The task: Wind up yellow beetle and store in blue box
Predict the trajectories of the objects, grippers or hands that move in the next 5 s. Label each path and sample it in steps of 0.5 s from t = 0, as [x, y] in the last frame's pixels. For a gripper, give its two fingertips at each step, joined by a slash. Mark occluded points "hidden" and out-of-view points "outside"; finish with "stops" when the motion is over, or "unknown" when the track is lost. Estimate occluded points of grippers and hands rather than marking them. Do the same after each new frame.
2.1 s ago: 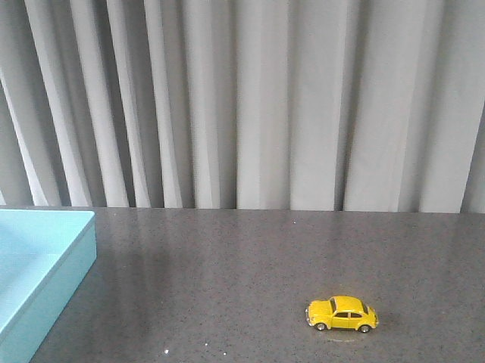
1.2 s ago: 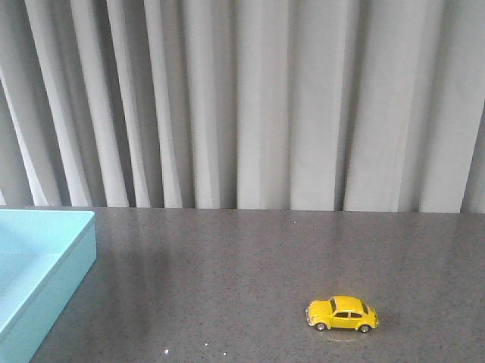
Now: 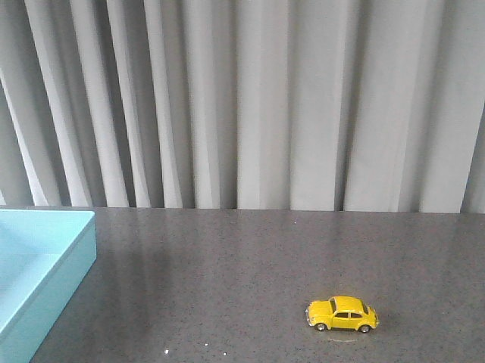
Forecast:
robot's right gripper: outside outside outside outside outside [400, 300]/[441, 295] [349, 291]/[383, 287] [325, 294]/[356, 292] [328, 292]/[357, 295] [328, 292]/[357, 293] [338, 309]/[371, 310]

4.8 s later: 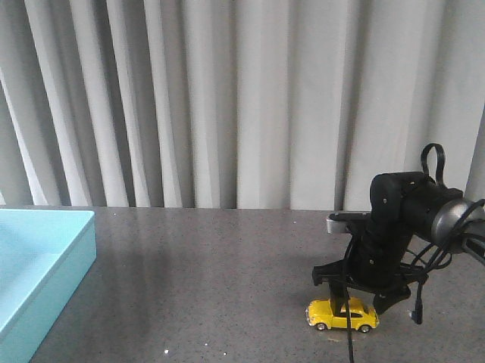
yellow toy beetle car: [343, 314] [343, 314] [376, 312] [409, 310] [455, 310] [447, 310] [384, 307] [227, 303] [109, 302] [103, 302] [103, 302]
robot's left gripper: outside outside outside outside outside outside outside outside outside outside [5, 256]/[30, 284]
robot's right gripper: [340, 309]/[373, 309] [335, 310]/[368, 312] [338, 315]/[371, 317] [385, 308]/[419, 312] [460, 312]/outside [472, 310]/outside [467, 228]/outside [463, 312]/outside outside outside outside

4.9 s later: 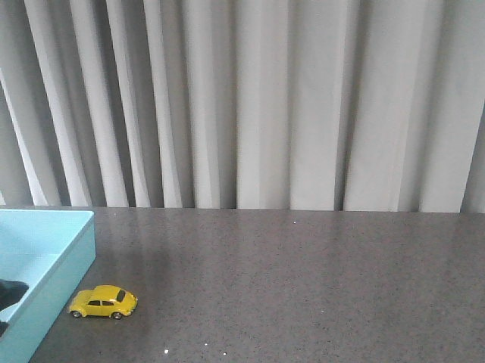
yellow toy beetle car: [103, 302] [103, 302] [103, 302] [100, 303] [96, 305] [94, 307] [114, 277] [53, 233] hidden [5, 292] [6, 293]
robot's left gripper: outside/[12, 291] [78, 265]/[86, 294] [114, 280]/[116, 307] [118, 290]/[119, 316] [112, 296]/[112, 322] [111, 299]/[111, 320] [122, 260]/[127, 279] [75, 201]/[92, 214] outside outside/[13, 273] outside/[16, 276]

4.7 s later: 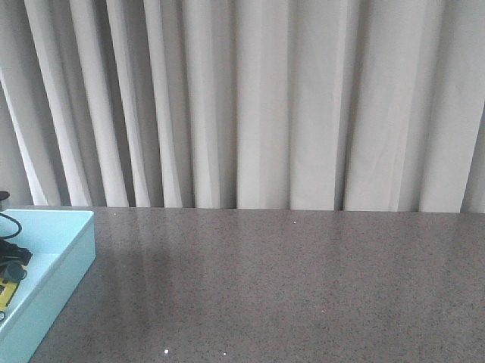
robot's left gripper: outside/[16, 278] outside/[19, 276] outside/[8, 226] [1, 172]/[35, 179] outside outside outside outside outside outside outside

